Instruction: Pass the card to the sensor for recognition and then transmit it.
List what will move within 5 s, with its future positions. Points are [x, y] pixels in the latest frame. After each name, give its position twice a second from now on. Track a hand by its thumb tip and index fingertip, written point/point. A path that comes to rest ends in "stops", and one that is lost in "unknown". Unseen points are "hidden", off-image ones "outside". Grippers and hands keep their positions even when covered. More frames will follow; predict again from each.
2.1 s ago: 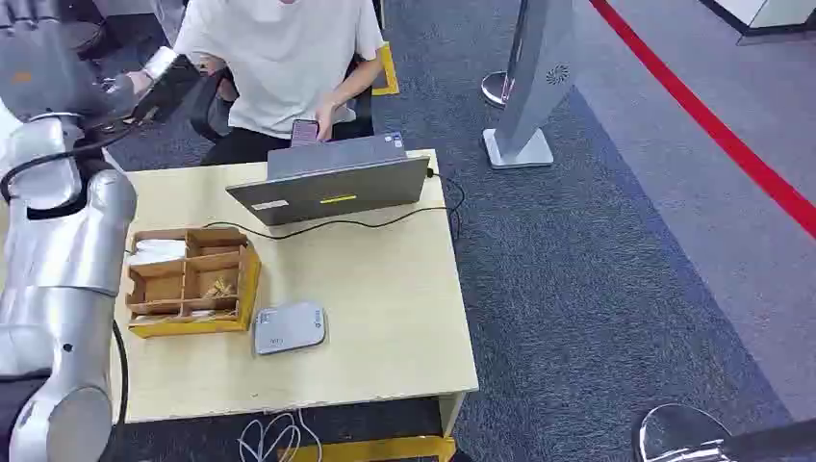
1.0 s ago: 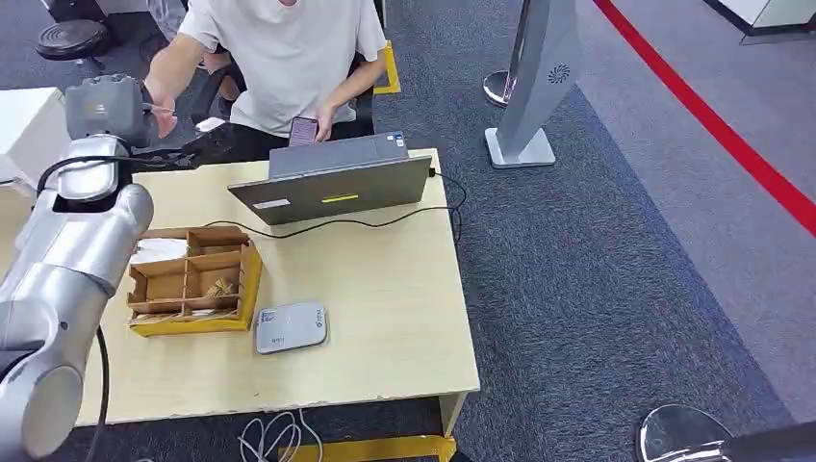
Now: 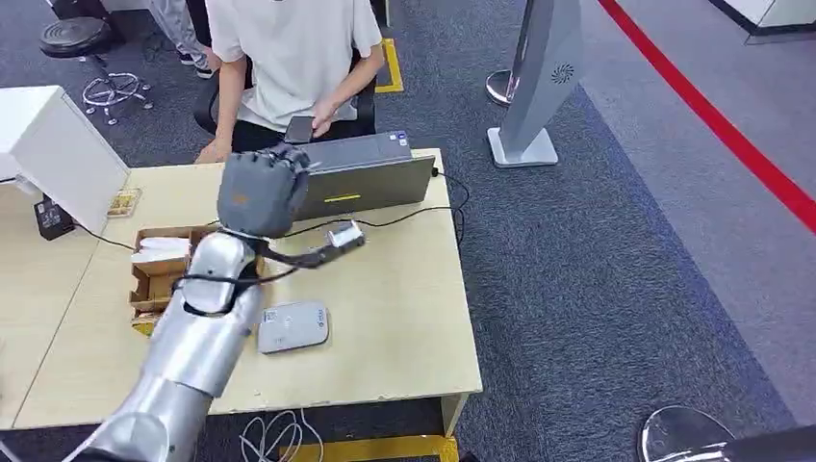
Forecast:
white ID card: [303, 167] [365, 249] hidden hidden [298, 306] [290, 302] [270, 291] hidden hidden hidden hidden
dark smartphone: [298, 130] [306, 120] [310, 117] [315, 120] stops
left robot hand: [305, 175]/[303, 158] [365, 274]/[366, 259] [356, 309]/[357, 294] [334, 326]/[335, 313] [321, 322]/[321, 310] [313, 315]/[311, 301] [281, 296]/[278, 282] [274, 297]/[272, 282] [282, 302]/[280, 288] [285, 280]/[283, 266] [265, 181]/[262, 165]
human hand on the left: [219, 158]/[203, 165] [224, 157]/[202, 163] [230, 157]/[205, 163] [232, 157]/[208, 163] [231, 157]/[206, 163] [230, 157]/[204, 165] [223, 160]/[201, 174] [229, 174]/[215, 182] stops
human hand on the right: [314, 126]/[314, 135] [316, 113]/[318, 127] [319, 112]/[320, 124] [323, 115]/[327, 125] stops

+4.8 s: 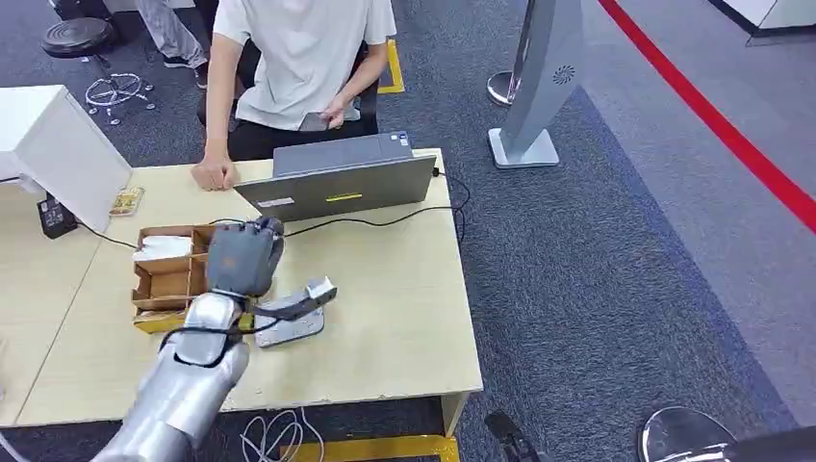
white ID card: hidden [240, 82] [254, 134] [261, 165] [259, 166] hidden hidden [210, 188] [211, 186] [208, 185] [204, 185]
left robot hand: [281, 240]/[278, 226] [241, 92]/[237, 74] [231, 86]/[223, 30] [226, 88]/[215, 2] [234, 93]/[224, 0] [264, 166]/[264, 88] [277, 250]/[285, 183] [269, 309]/[282, 244] [264, 313]/[275, 247] [259, 314]/[269, 248] [254, 313]/[263, 248]
human hand on the left: [231, 182]/[219, 188] [228, 172]/[219, 179] [231, 107]/[222, 113] [244, 83]/[229, 100] [261, 140]/[243, 156] [237, 167]/[226, 176] [212, 167]/[204, 175] [201, 170]/[192, 176] stops

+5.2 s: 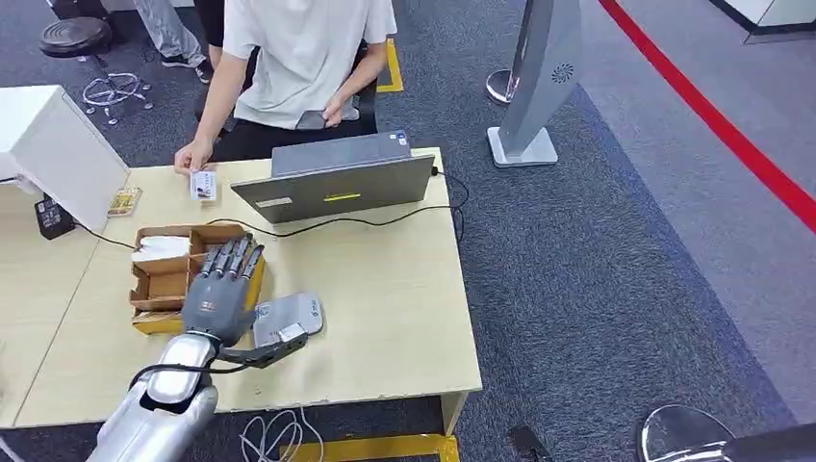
thin wooden stick: [159, 314] [159, 314] [159, 314] [159, 314] [159, 314] [170, 292] [184, 263] [197, 235] hidden hidden [229, 144]
left robot hand: [252, 313]/[260, 248] [251, 323]/[258, 258] [241, 328]/[246, 263] [227, 331]/[228, 266] [221, 315]/[220, 289] [219, 287]/[217, 270] [216, 257]/[215, 240] [213, 227]/[212, 209] [224, 166]/[221, 145] [229, 129]/[224, 104] [220, 139]/[213, 109]
human hand on the left: [195, 168]/[186, 174] [196, 168]/[188, 174] [196, 168]/[188, 174] [196, 168]/[188, 174] [197, 168]/[188, 174] [200, 168]/[191, 173] [202, 167]/[193, 172] [205, 166]/[196, 171] [205, 164]/[195, 170] [210, 158]/[201, 166] [225, 146]/[221, 156]

